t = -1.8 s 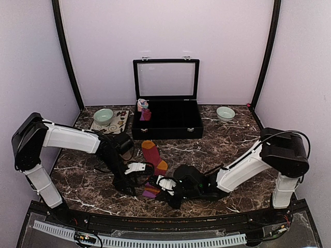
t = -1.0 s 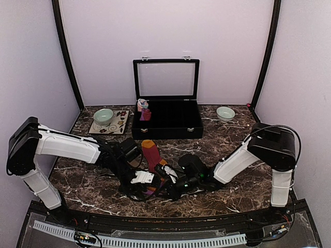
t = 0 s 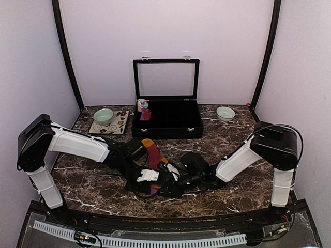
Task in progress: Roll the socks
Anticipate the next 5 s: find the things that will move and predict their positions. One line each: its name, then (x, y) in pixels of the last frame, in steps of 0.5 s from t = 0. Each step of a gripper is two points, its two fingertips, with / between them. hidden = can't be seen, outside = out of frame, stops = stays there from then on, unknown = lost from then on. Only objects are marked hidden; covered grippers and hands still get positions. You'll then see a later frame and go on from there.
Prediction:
robot's left gripper: (150, 191)/(149, 193) (149, 189)/(146, 197) (147, 181)/(144, 191) (148, 186)/(146, 194) (148, 189)/(148, 190) (147, 190)/(146, 191) (147, 189)/(147, 190) (149, 193)/(148, 193) stops
robot's right gripper: (158, 193)/(160, 191) (157, 192)/(158, 191) (157, 193)/(158, 193) (157, 193)/(158, 193) (160, 193)/(162, 192) (180, 178)/(194, 169) (179, 194)/(186, 181) (153, 201)/(155, 190) (155, 198)/(155, 192) (154, 198)/(155, 194) (154, 199)/(156, 191)

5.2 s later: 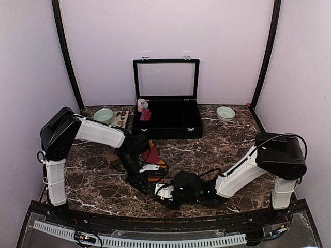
maroon striped sock: (156, 167) (155, 167) (154, 168) (152, 170) (151, 172) (151, 169) (151, 166) (151, 163) (151, 162) (153, 162) (155, 163)
robot's left gripper: (146, 194)/(146, 194) (146, 194)/(145, 195) (140, 186)/(138, 193) (137, 181)/(135, 188) (145, 179)/(144, 187) (136, 170)/(134, 185) (144, 187)/(139, 198) (146, 185)/(143, 193) (148, 185)/(145, 192) (149, 184)/(148, 187) (152, 185)/(151, 187)
robot's right gripper: (155, 199)/(156, 191) (154, 196)/(155, 192) (156, 196)/(156, 195) (154, 195)/(154, 194) (152, 202)/(152, 201) (155, 194)/(155, 193) (154, 189)/(155, 189) (155, 190)/(155, 190) (155, 190)/(155, 190) (157, 189)/(158, 189) (165, 188)/(168, 186)

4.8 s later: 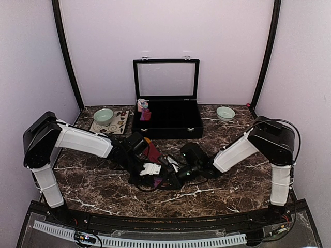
maroon striped sock: (155, 163) (156, 164) (156, 166) (155, 167) (155, 168) (155, 168) (155, 168) (155, 168) (155, 168) (153, 168) (152, 169)
robot's left gripper: (152, 183)/(152, 186) (151, 186)/(150, 188) (152, 190)/(151, 191) (150, 194)/(149, 195) (149, 194)/(149, 195) (149, 194)/(149, 195) (149, 194)/(149, 195) (149, 194)/(149, 195) (149, 194)/(149, 195) (148, 191)/(145, 196) (131, 181)/(130, 190)
robot's right gripper: (160, 188)/(162, 187) (180, 191)/(183, 187) (159, 193)/(160, 185) (159, 197)/(159, 191) (157, 196)/(158, 191) (156, 198)/(157, 189) (153, 198)/(154, 190) (154, 201)/(155, 192) (155, 198)/(155, 195) stops

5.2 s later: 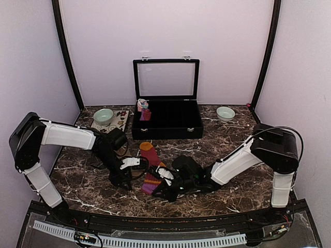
robot's left gripper: (132, 179)/(131, 189) (147, 185)/(143, 196) (149, 187)/(146, 196) (147, 191)/(147, 191) (151, 190)/(151, 191) (152, 190)/(151, 191) (150, 191)/(150, 192) (149, 192)/(149, 192) (147, 193)/(147, 193) stops
robot's right gripper: (154, 196)/(155, 195) (156, 196)/(156, 196) (155, 196)/(156, 196) (156, 196)/(156, 196) (167, 191)/(171, 188) (171, 186)/(185, 167) (177, 189)/(186, 171) (161, 200)/(163, 187) (154, 199)/(154, 189) stops

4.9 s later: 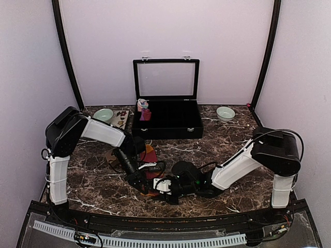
robot's left gripper: (146, 193)/(146, 194) (145, 193)/(144, 195) (138, 185)/(137, 190) (132, 183)/(130, 191) (141, 192)/(139, 198) (144, 190)/(143, 194) (148, 191)/(147, 192) (152, 191)/(151, 192) (149, 191)/(149, 192) (148, 191)/(147, 191) (146, 192)/(146, 192)
robot's right gripper: (152, 198)/(153, 190) (151, 194)/(151, 191) (152, 195)/(152, 194) (153, 197)/(153, 196) (151, 195)/(151, 195) (150, 195)/(151, 195) (153, 195)/(155, 194) (158, 192)/(167, 183) (189, 161)/(208, 153) (175, 192)/(184, 174) (156, 197)/(158, 183)

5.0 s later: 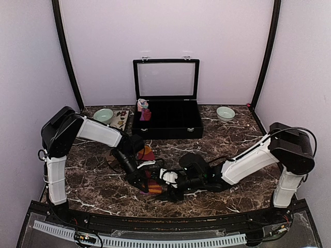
robot's left gripper: (146, 192)/(146, 192) (146, 192)/(146, 192) (145, 190)/(144, 193) (138, 184)/(137, 190) (133, 179)/(133, 185) (140, 186)/(138, 192) (145, 186)/(142, 194) (147, 186)/(145, 192) (149, 186)/(148, 188) (155, 184)/(155, 186) (153, 186)/(153, 188)
robot's right gripper: (156, 198)/(157, 184) (153, 197)/(154, 189) (153, 194)/(153, 193) (153, 193)/(153, 193) (156, 192)/(156, 192) (156, 190)/(156, 189) (156, 190)/(156, 189) (156, 189)/(156, 189) (157, 188)/(157, 188) (156, 180)/(166, 176) (171, 175)/(185, 170)

